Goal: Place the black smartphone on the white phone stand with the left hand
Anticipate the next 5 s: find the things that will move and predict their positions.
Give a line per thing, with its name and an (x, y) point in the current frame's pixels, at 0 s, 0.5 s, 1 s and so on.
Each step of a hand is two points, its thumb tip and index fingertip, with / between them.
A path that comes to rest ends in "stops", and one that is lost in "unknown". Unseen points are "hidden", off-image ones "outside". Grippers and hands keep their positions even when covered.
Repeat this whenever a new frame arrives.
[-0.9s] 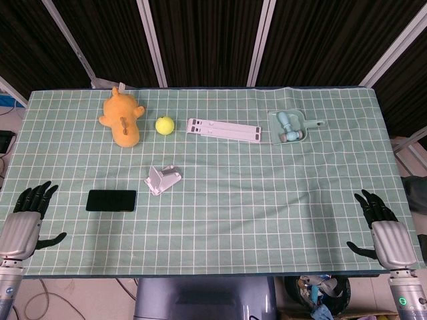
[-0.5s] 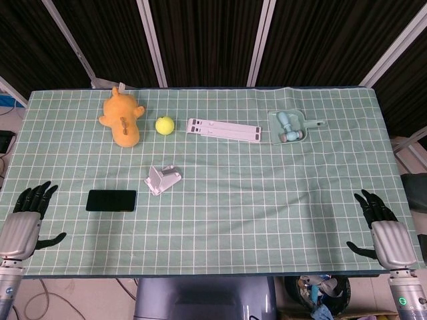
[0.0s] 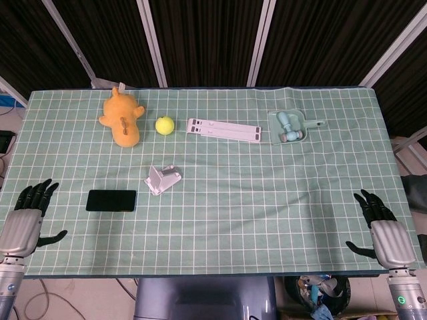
black smartphone: (111, 201) (111, 201) (111, 201) (111, 201) (111, 201) (111, 201) (111, 201) (111, 201) (112, 200) (113, 199) (123, 192)
left robot hand: (67, 231)/(58, 183) (79, 222)/(77, 175) (90, 216)/(94, 176) (97, 214)/(104, 178) (103, 214)/(110, 183) (110, 215)/(117, 186) (111, 214)/(118, 187) (111, 213)/(117, 187) (112, 212)/(117, 187) (113, 211)/(118, 185) (125, 205)/(127, 179)

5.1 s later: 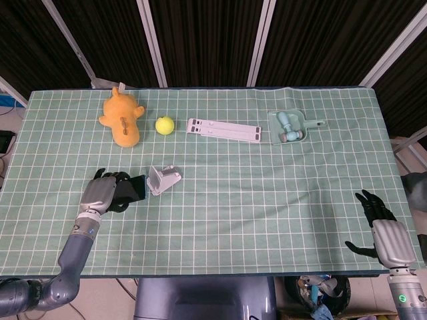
black smartphone: (125, 191) (137, 177) (145, 168) (151, 168) (153, 170) (153, 172) stops
left robot hand: (127, 204)/(129, 177) (139, 191)/(137, 163) (150, 182)/(146, 156) (155, 182)/(149, 158) (158, 181)/(152, 158) (159, 183)/(153, 161) (159, 184)/(153, 162) (157, 185)/(151, 163) (157, 186)/(150, 163) (157, 186)/(139, 158) (151, 189)/(131, 153)

